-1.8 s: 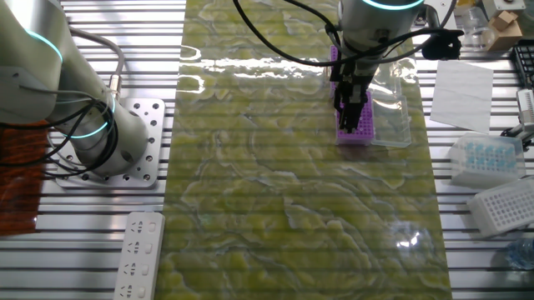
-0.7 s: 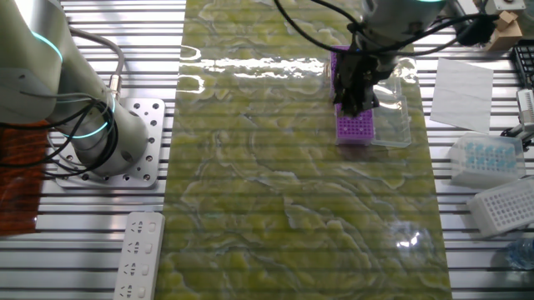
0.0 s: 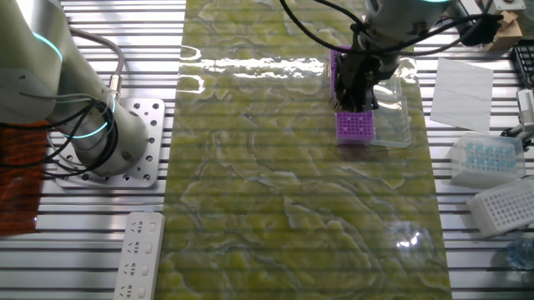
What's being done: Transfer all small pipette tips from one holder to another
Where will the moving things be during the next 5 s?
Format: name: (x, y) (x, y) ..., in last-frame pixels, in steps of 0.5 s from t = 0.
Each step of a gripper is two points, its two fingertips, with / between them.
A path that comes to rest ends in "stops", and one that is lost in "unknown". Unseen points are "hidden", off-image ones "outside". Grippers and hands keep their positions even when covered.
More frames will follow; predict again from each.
gripper: (339, 110)/(339, 110) (339, 113)/(339, 113) (340, 118)/(343, 126) (346, 124)/(350, 131) (350, 123)/(353, 131) (347, 124)/(350, 131) (345, 125)/(348, 133) (344, 125)/(347, 133) (343, 126)/(347, 133) (344, 129)/(345, 131) (350, 120)/(350, 121)

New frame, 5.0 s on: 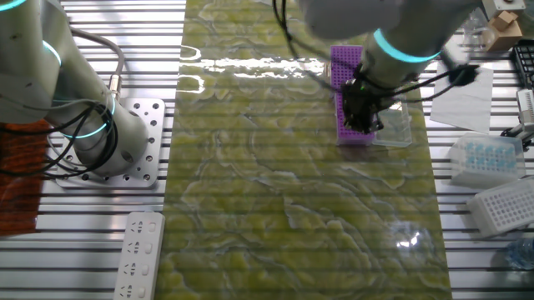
gripper: (348, 124)/(348, 125) (354, 112)/(354, 113) (354, 110)/(355, 111) (357, 113)/(357, 114) (356, 113)/(356, 114) (355, 105)/(356, 106) (348, 74)/(348, 75) (341, 73)/(341, 74) (338, 78)/(338, 78) stops

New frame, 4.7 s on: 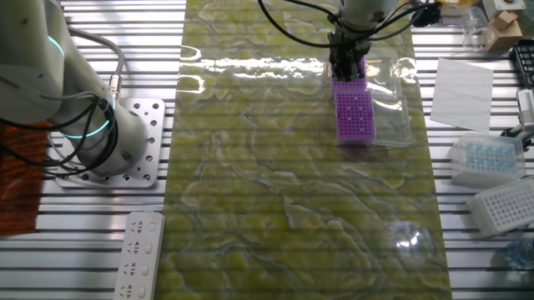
gripper: (337, 79)/(337, 80) (336, 79)/(336, 80) (335, 80)/(335, 80) (335, 79)/(336, 82) (336, 86)/(340, 92) (345, 99)/(350, 106) (346, 101)/(350, 108) (345, 103)/(349, 110) (345, 105)/(349, 111) (347, 109)/(348, 110) (351, 94)/(351, 95)

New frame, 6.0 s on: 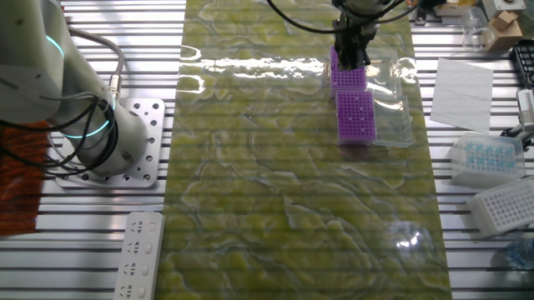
gripper: (341, 68)/(342, 69) (339, 71)/(339, 72) (340, 71)/(340, 72) (339, 71)/(340, 72) (339, 66)/(339, 67) (337, 67)/(338, 68) (335, 69)/(336, 70) (335, 71)/(335, 71) (335, 72)/(335, 73) (334, 73)/(337, 77) (334, 88)/(345, 100)

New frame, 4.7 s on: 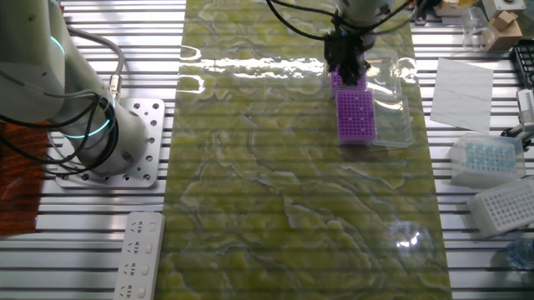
gripper: (333, 75)/(341, 85) (336, 97)/(348, 109) (350, 109)/(356, 115) (348, 113)/(354, 119) (347, 116)/(353, 122) (347, 117)/(353, 122) (347, 117)/(353, 122) (347, 117)/(353, 122) (347, 117)/(353, 122) (348, 118)/(351, 121) (354, 95)/(355, 96)

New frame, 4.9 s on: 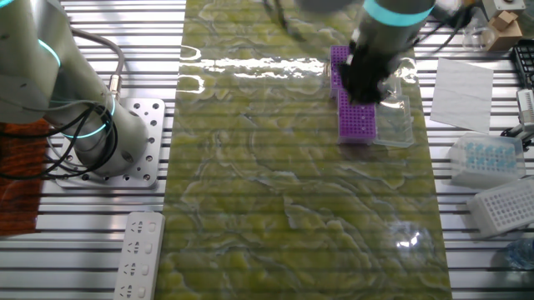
gripper: (353, 99)/(354, 99) (356, 81)/(356, 82) (348, 51)/(349, 52) (343, 49)/(343, 50) (341, 54)/(341, 54) (339, 55)/(340, 56) (339, 56)/(339, 57) (338, 58)/(339, 58) (338, 58)/(339, 59) (338, 59)/(339, 59) (343, 68)/(347, 74)

